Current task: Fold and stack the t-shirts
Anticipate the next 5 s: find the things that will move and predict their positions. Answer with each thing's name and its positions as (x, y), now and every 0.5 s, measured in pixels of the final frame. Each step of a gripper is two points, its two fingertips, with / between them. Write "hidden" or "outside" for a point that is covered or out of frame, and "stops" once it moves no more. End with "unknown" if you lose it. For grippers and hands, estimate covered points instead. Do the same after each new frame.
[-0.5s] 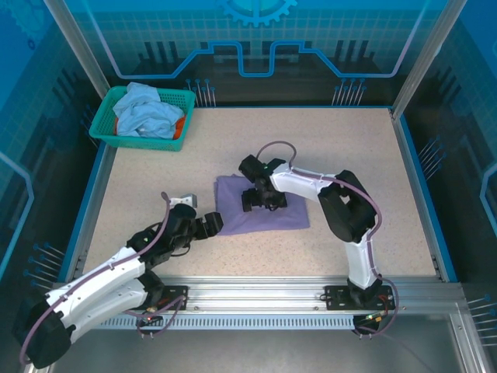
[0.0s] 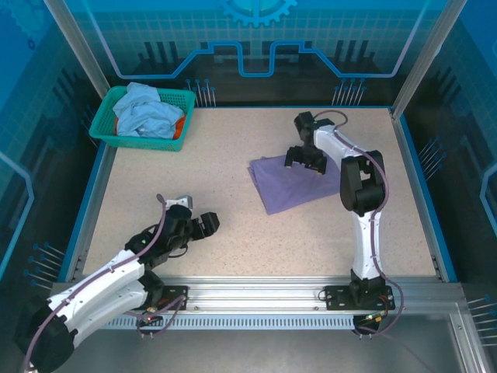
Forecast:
folded purple t-shirt: (297, 181) (300, 178) (302, 176) (305, 173) (330, 155) (349, 146) (363, 140) (360, 139) stops
robot's left gripper: (194, 224)/(215, 218) (196, 224)/(216, 218) (197, 223)/(217, 217) (197, 224)/(216, 217) (196, 224)/(216, 217) (197, 227)/(216, 220) (198, 228)/(217, 221) (198, 227)/(218, 220) (198, 226)/(218, 219) (167, 161)/(193, 150) (131, 179)/(156, 166)
robot's right gripper: (291, 167)/(314, 172) (313, 157)/(333, 163) (270, 164)/(293, 163) (284, 178)/(305, 177) (307, 158)/(328, 160) (320, 146)/(341, 149) (338, 140)/(358, 145) (325, 137)/(344, 140) (322, 133)/(344, 137) (341, 121)/(371, 124) (338, 181)/(366, 183)

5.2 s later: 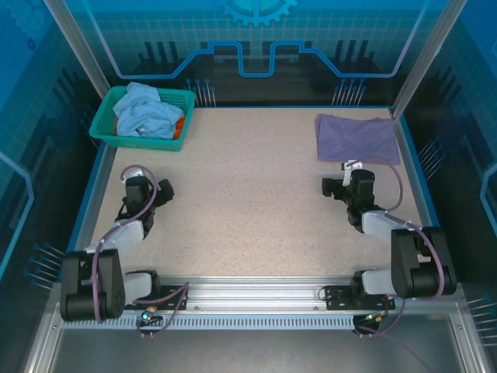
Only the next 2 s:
robot's left gripper: (139, 195)/(163, 184) (153, 177)/(178, 172) (164, 174)/(189, 173) stops
robot's right gripper: (329, 179)/(355, 179) (322, 173)/(348, 170) (326, 171)/(354, 170) stops

